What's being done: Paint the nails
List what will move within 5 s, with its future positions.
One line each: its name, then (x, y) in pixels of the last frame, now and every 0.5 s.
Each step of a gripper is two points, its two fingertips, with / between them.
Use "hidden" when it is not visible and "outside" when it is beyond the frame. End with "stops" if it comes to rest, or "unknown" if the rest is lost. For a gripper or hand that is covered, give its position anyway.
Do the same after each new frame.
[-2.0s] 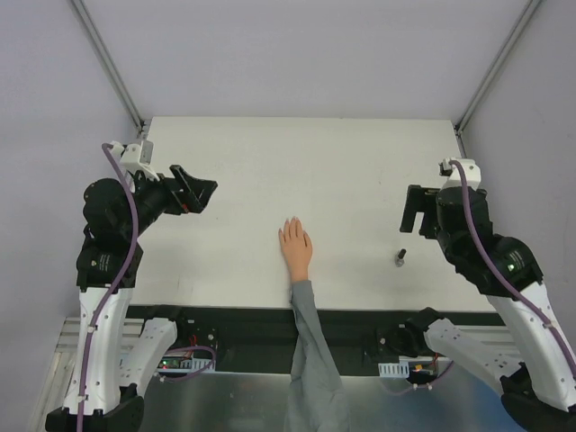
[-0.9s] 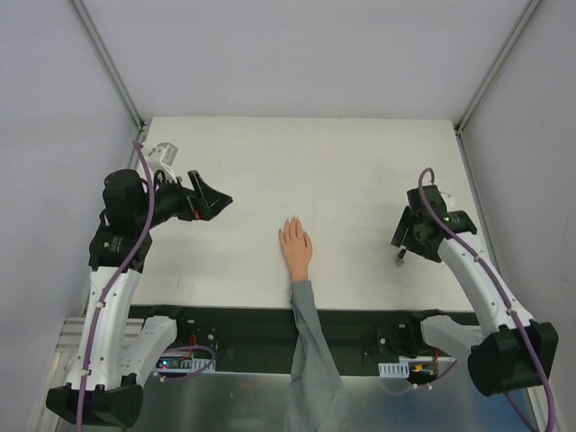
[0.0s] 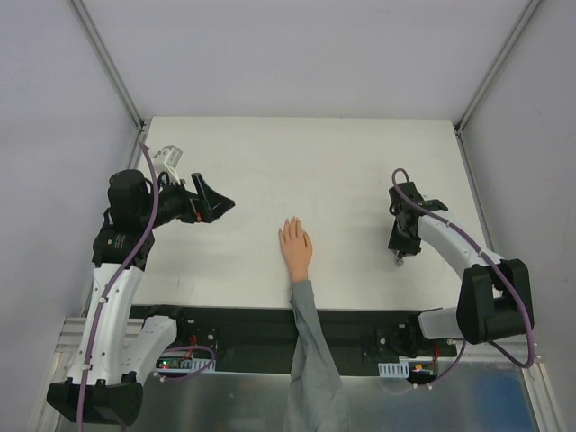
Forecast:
nail polish bottle with black cap: (400, 257) (368, 246) (325, 263) (298, 265) (280, 265) (276, 262) (266, 242) (261, 231) (263, 255) (258, 249) (251, 238)
robot's left gripper: (211, 197)/(234, 200) (234, 210)/(252, 215) (279, 243)/(281, 265) (285, 257)/(283, 276) (283, 265)/(280, 278) (281, 268)/(280, 273) (272, 242)/(274, 247) (266, 233)/(268, 238) (272, 262)/(273, 267) (268, 248)/(269, 253) (258, 228)/(261, 232)
robot's right gripper: (397, 252)/(405, 254) (373, 245)/(377, 244) (328, 260)/(330, 258) (299, 264)/(300, 261) (281, 260)/(283, 257) (278, 259)/(279, 256) (265, 230)/(281, 226) (259, 223)/(264, 222) (254, 252)/(256, 247) (253, 243)/(263, 233) (245, 223)/(263, 217)

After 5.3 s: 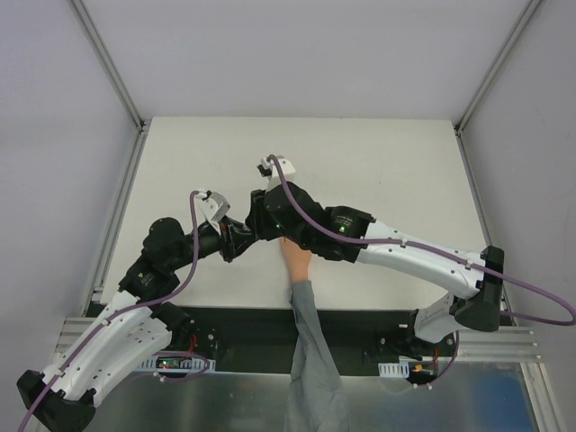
nail polish bottle with black cap: (248, 231) (260, 246) (259, 244) (258, 244) (258, 248) (258, 250) (255, 247) (241, 225) (241, 230) (248, 243) (251, 252)
robot's left gripper: (258, 228)/(261, 233) (270, 253)/(271, 258) (269, 255)/(269, 260) (260, 235)/(262, 240) (258, 232)/(261, 237) (267, 270)/(266, 276) (265, 247)/(266, 252) (251, 226)/(254, 230) (249, 225)/(252, 229) (264, 251)/(265, 256) (261, 269)/(260, 275)
robot's right gripper: (248, 220)/(257, 217) (258, 243)/(259, 241) (259, 248)/(260, 243) (252, 225)/(269, 215) (248, 219)/(250, 218) (256, 260)/(256, 256) (251, 244)/(263, 228) (241, 214)/(260, 208) (238, 216)/(245, 214) (246, 243)/(249, 238) (246, 262)/(246, 256)

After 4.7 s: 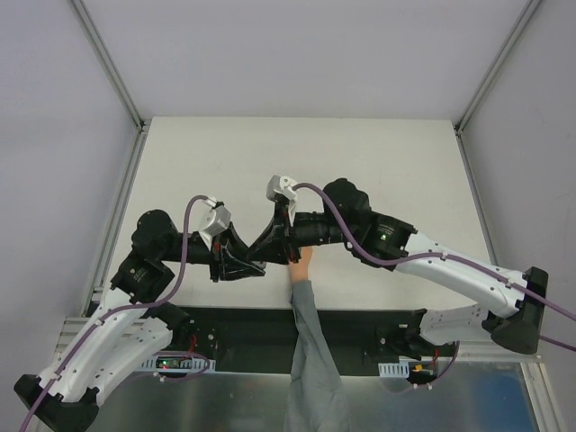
nail polish bottle with black cap: (256, 260) (248, 247) (242, 224) (232, 226) (232, 224) (252, 251) (256, 253) (243, 220) (233, 219) (230, 219) (236, 227)
robot's left gripper: (266, 265)/(265, 271) (258, 253)/(259, 259) (250, 227)/(253, 232) (247, 225)/(250, 230) (245, 224)/(248, 228) (263, 258)/(263, 264) (265, 266)/(263, 272) (252, 222)/(254, 227) (244, 216)/(248, 221) (243, 214)/(247, 219) (247, 222)/(250, 226)
robot's right gripper: (248, 257)/(249, 252) (249, 253)/(258, 234) (246, 218)/(269, 204) (229, 220)/(245, 212) (232, 213)/(237, 211) (247, 248)/(249, 243) (258, 257)/(257, 252) (240, 238)/(261, 221) (231, 203)/(248, 197) (228, 204)/(240, 200) (229, 210)/(234, 207)

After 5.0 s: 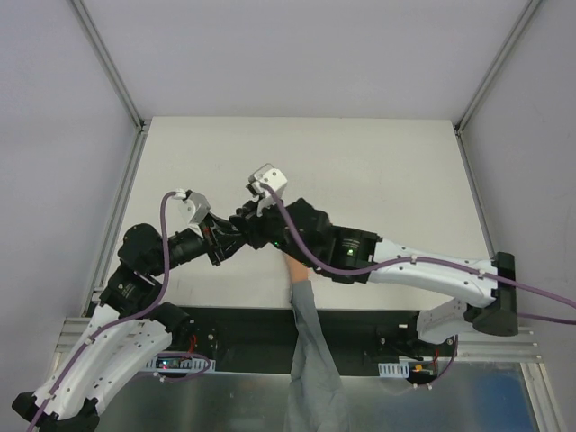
nail polish bottle with black cap: (237, 228) (256, 251) (243, 238) (229, 223) (225, 218) (224, 218) (236, 225) (243, 231) (242, 235) (232, 222) (224, 220)
robot's left gripper: (251, 227)/(253, 232) (265, 254)/(263, 260) (256, 244)/(256, 250) (244, 220)/(246, 225) (234, 214)/(238, 219) (235, 215)/(238, 219) (239, 219)/(243, 223) (262, 238)/(262, 243) (258, 245)/(258, 250) (241, 226)/(244, 231) (233, 218)/(237, 222)
robot's right gripper: (232, 217)/(237, 213) (254, 249)/(252, 243) (245, 245)/(245, 226) (220, 216)/(242, 204) (224, 205)/(234, 202) (221, 200)/(230, 198) (223, 203)/(228, 201) (238, 225)/(237, 222) (241, 236)/(240, 228) (227, 222)/(251, 207) (217, 209)/(228, 205)

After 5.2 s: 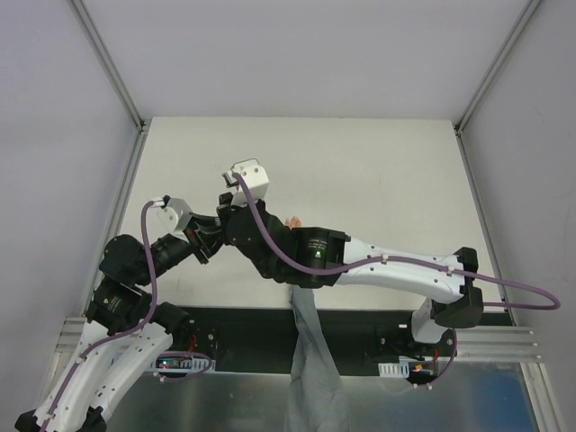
nail polish bottle with black cap: (220, 220) (227, 231) (236, 251) (230, 238) (221, 226) (223, 233) (234, 253) (234, 252) (231, 247) (218, 225) (215, 227)
robot's left gripper: (232, 218)/(236, 222) (242, 235)/(245, 240) (247, 255)/(247, 261) (241, 238)/(243, 244) (234, 226)/(238, 232) (237, 233)/(240, 238) (249, 259)/(248, 265) (249, 263)/(248, 270) (241, 249)/(243, 256) (230, 228)/(234, 233) (228, 225)/(231, 230)
robot's right gripper: (220, 207)/(227, 204) (225, 225)/(227, 221) (233, 247)/(231, 243) (230, 232)/(245, 212) (209, 209)/(230, 199) (215, 218)/(220, 215) (220, 251)/(219, 247) (220, 257)/(216, 253) (218, 232)/(224, 214) (212, 226)/(231, 214) (215, 214)/(217, 213)

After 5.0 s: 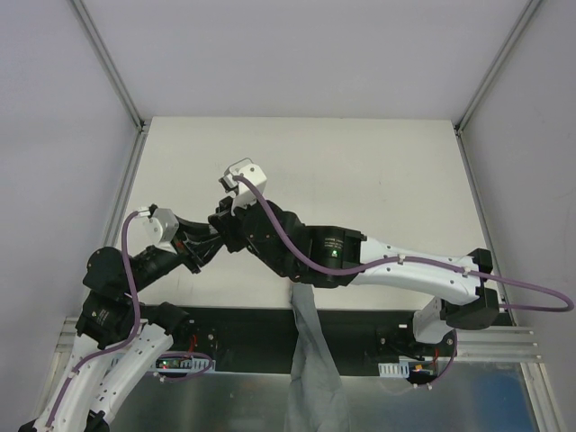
nail polish bottle with black cap: (214, 226) (231, 246) (234, 255) (228, 240) (220, 223) (215, 222) (217, 221) (225, 231) (232, 242) (228, 230) (228, 218)
robot's left gripper: (228, 225)/(231, 230) (246, 246)/(247, 252) (246, 258)/(245, 265) (240, 240)/(242, 246) (231, 224)/(235, 230) (229, 220)/(233, 225) (229, 220)/(233, 225) (246, 234)/(248, 239) (250, 246)/(249, 252) (244, 234)/(246, 239) (239, 222)/(242, 227)
robot's right gripper: (215, 214)/(217, 213) (224, 240)/(225, 236) (224, 253)/(221, 250) (225, 240)/(227, 220) (222, 221)/(243, 205) (210, 212)/(223, 205) (213, 207)/(219, 204) (225, 223)/(227, 218) (223, 240)/(219, 236) (228, 236)/(233, 215) (220, 217)/(241, 200)

